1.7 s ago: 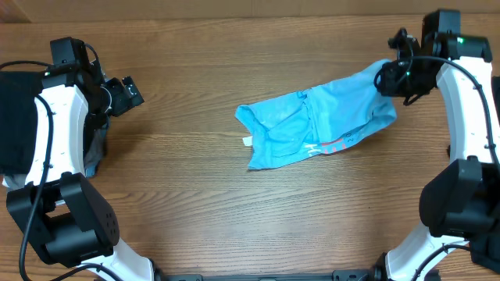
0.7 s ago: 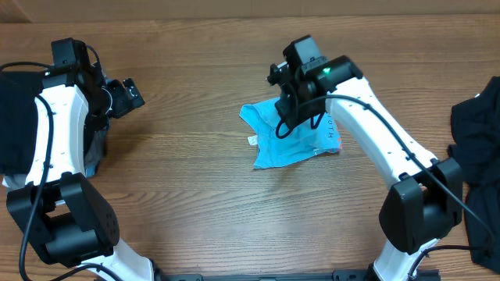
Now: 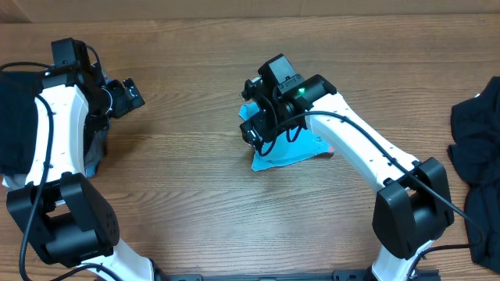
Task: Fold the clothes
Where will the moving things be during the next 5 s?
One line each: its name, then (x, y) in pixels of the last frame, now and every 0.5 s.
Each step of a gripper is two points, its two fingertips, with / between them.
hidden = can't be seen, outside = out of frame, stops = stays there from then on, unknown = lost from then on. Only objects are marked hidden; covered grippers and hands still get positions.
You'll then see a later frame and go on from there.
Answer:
robot's left gripper: (110, 124)/(142, 103) (180, 103)/(183, 103) (252, 114)/(252, 114) (258, 114)/(258, 114) (262, 117)/(262, 117) (262, 117)/(262, 117) (260, 115)/(260, 115) stops
robot's right gripper: (251, 138)/(278, 119) (284, 121)/(308, 118) (313, 131)/(313, 131) (288, 137)/(288, 137) (273, 136)/(273, 136) (274, 136)/(274, 136) (275, 136)/(276, 136) (277, 143)/(277, 143) (273, 152)/(280, 155) (269, 152)/(278, 159) (271, 158)/(271, 158)

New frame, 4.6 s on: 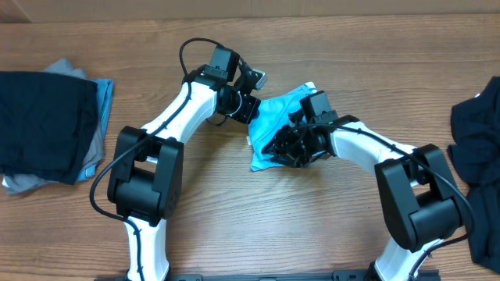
robot's left gripper: (257, 114)/(257, 114) (257, 114)/(257, 114) (250, 115)/(250, 115) (242, 110)/(242, 110) (225, 87)/(230, 88) (231, 104)/(240, 105) (238, 110)/(246, 112) (241, 118)/(244, 119) (242, 114)/(242, 114) (240, 108)/(240, 108) (239, 107)/(239, 107)
robot's right gripper: (267, 152)/(275, 158) (272, 161)/(272, 161) (275, 165)/(275, 165) stops

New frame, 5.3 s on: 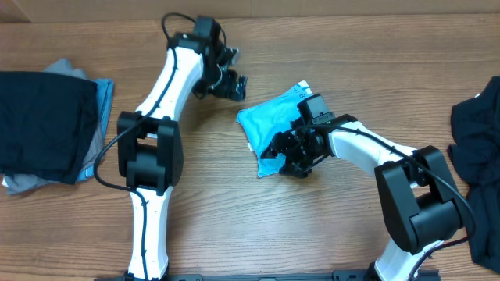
robot's left gripper: (215, 91)/(245, 96) (239, 77)/(242, 77) (267, 107)/(267, 107) (262, 115)/(263, 115) (264, 85)/(264, 85) (266, 114)/(266, 114) (267, 140)/(267, 140) (264, 140)/(265, 140) (262, 131)/(262, 131) (262, 155)/(262, 155) (263, 158)/(263, 158)
robot's right gripper: (266, 157)/(284, 170) (274, 149)/(285, 157) (300, 131)/(300, 131) (303, 142)/(303, 142) (302, 142)/(302, 142) (307, 101)/(307, 101) (308, 99)/(309, 100) (308, 99)/(308, 99) (333, 97)/(333, 97) (332, 128)/(332, 128) (329, 140)/(329, 140)

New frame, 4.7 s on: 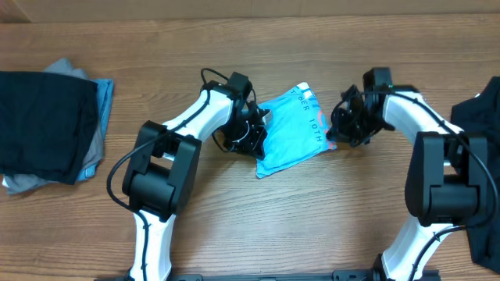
robot's left gripper: (264, 158)/(264, 158) (263, 148)/(263, 148) (271, 132)/(271, 132) (269, 151)/(269, 151) (265, 144)/(265, 144) (233, 138)/(257, 136) (233, 146)/(266, 141) (239, 144)/(272, 139) (250, 138)/(282, 132) (267, 131)/(291, 125) (276, 134)/(278, 134)
robot's right gripper: (330, 137)/(330, 137) (329, 130)/(329, 130) (330, 92)/(330, 92) (315, 110)/(315, 110) (325, 104)/(325, 104) (321, 106)/(321, 106) (318, 107)/(318, 107) (310, 121)/(310, 121) stops

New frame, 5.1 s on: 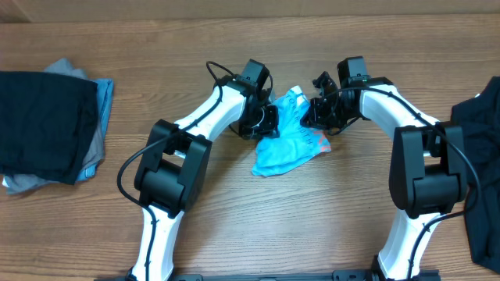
light blue t-shirt: (289, 134) (267, 136) (214, 97) (81, 70) (50, 81) (32, 103) (28, 116) (28, 117) stops
robot's left gripper: (272, 137)/(274, 137) (250, 132)/(253, 131) (200, 91)/(203, 89) (68, 74)/(70, 71) (23, 70)/(24, 67) (27, 123)/(27, 120) (18, 142)/(18, 123) outside (8, 130)/(8, 130) (58, 158)/(58, 158) (17, 104)/(17, 104)
robot's right gripper: (306, 123)/(306, 123) (330, 100)/(333, 101) (379, 91)/(386, 97) (372, 89)/(399, 109) stops

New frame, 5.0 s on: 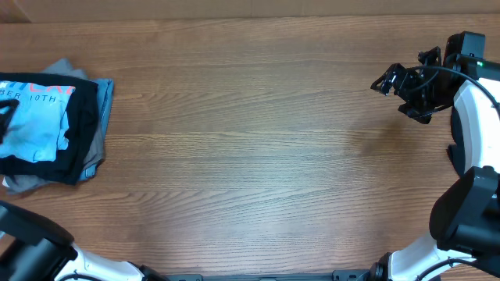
robot's left gripper: (17, 104)/(17, 104) (21, 134)/(21, 134) (28, 162)/(28, 162) (3, 135)/(3, 135) (30, 156)/(30, 156) outside outside outside (43, 67)/(55, 48) (144, 62)/(171, 41) (151, 64)/(178, 43)

